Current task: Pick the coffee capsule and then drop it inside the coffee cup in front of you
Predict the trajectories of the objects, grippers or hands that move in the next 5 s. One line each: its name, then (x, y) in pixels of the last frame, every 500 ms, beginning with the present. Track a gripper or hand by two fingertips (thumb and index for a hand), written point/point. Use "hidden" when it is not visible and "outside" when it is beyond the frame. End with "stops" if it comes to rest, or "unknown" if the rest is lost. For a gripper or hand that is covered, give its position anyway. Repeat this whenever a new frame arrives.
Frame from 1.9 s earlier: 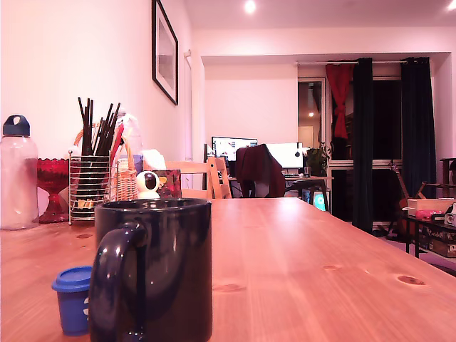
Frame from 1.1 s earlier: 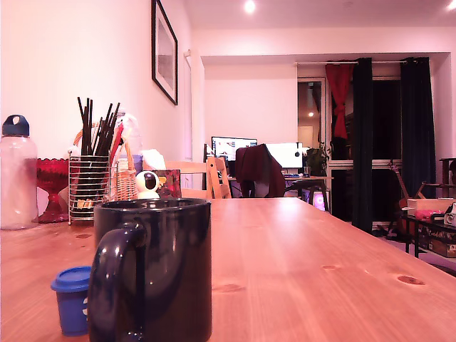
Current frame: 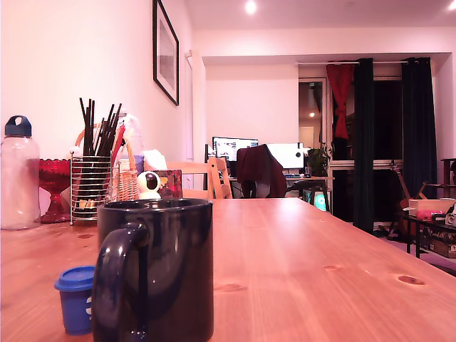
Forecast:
black robot gripper: outside outside outside outside (5, 156)/(0, 158) (13, 190)/(3, 190) (20, 236)/(8, 232) (33, 269)/(17, 258) (58, 281)/(37, 264) (80, 286)/(57, 270) (93, 294)/(73, 277)

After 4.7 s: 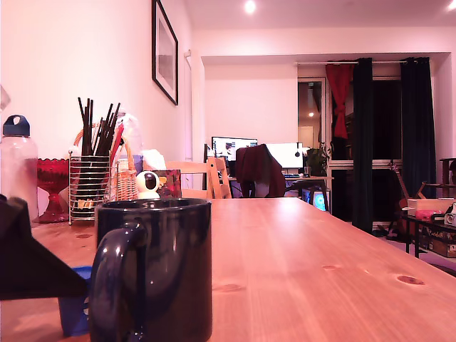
blue coffee capsule: (77, 301) (79, 301) (81, 301) (80, 300) (69, 296) (56, 243) (54, 190) (65, 172) (94, 149) (129, 115) (148, 169)
dark navy mug: (152, 274) (157, 274) (162, 273) stops
black robot gripper: (86, 290)/(64, 272) (96, 295)/(77, 279) (104, 300)/(89, 285) (103, 298)/(91, 285) (91, 297)/(79, 282) (82, 244)/(70, 232) (79, 188)/(69, 179) (91, 167)/(79, 160) (121, 143)/(107, 140) (157, 109)/(137, 115) (175, 166)/(156, 169)

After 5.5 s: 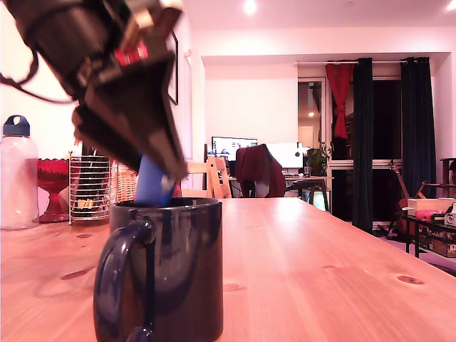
black robot gripper: (183, 176)/(163, 182) (183, 190)/(162, 191) (190, 182)/(163, 190) (195, 173)/(162, 190) (191, 159)/(165, 173) (181, 142)/(172, 146) (112, 115)/(108, 115) (26, 37)/(21, 37) outside (4, 125)/(0, 127) (9, 121)/(1, 125)
human hand: outside outside outside outside outside outside (308, 208)/(292, 208) (231, 251)/(215, 244) outside outside outside

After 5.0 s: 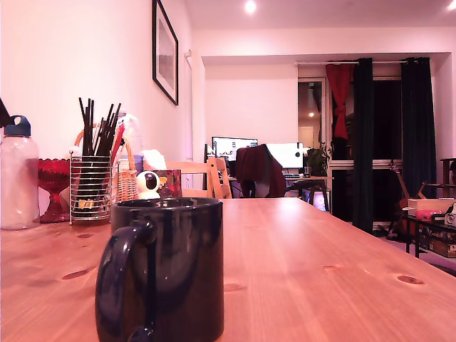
black robot gripper: (9, 121)/(1, 125) (65, 98)/(43, 105) (93, 129)/(72, 134) (109, 162)/(96, 164) (124, 194)/(120, 194) (137, 225)/(132, 219) (138, 241)/(134, 231) (144, 245)/(140, 235) (165, 251)/(158, 240) (178, 273)/(170, 259) (194, 262)/(184, 250)

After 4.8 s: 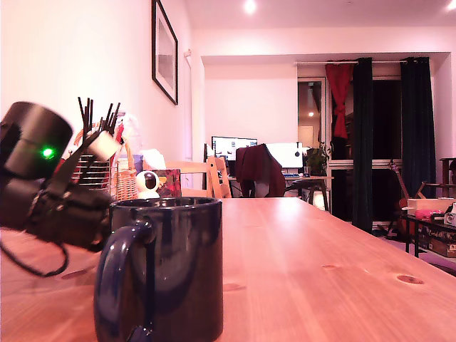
brown coffee capsule: hidden hidden hidden hidden hidden hidden (180, 205) (164, 200) (138, 188) (127, 168) (140, 154)
black robot gripper: (192, 260)/(183, 248) (196, 265)/(186, 253) (201, 267)/(191, 256) (201, 265)/(193, 256) (202, 262)/(195, 255) (201, 247)/(195, 242) (194, 218)/(189, 214) (172, 199)/(170, 196) (146, 190)/(145, 185) (137, 172)/(134, 165) (153, 157)/(147, 150)

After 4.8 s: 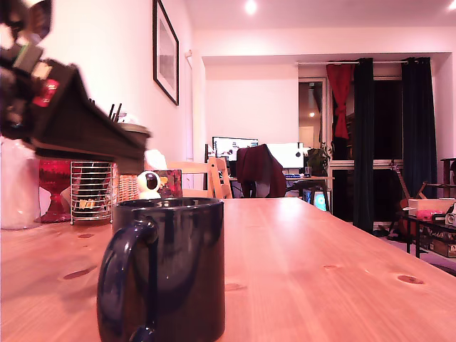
brown coffee capsule: (130, 150) (154, 160) (170, 169) (156, 154) (147, 136) (148, 158) (157, 173) (165, 188) hidden hidden hidden
black robot gripper: (143, 153)/(138, 146) (167, 163)/(159, 156) (183, 173)/(173, 167) (168, 160)/(160, 155) (158, 141)/(149, 137) (158, 164)/(150, 159) (168, 181)/(157, 176) (177, 198)/(165, 192) (179, 201)/(167, 197) (177, 196)/(165, 194) (174, 190)/(164, 191)

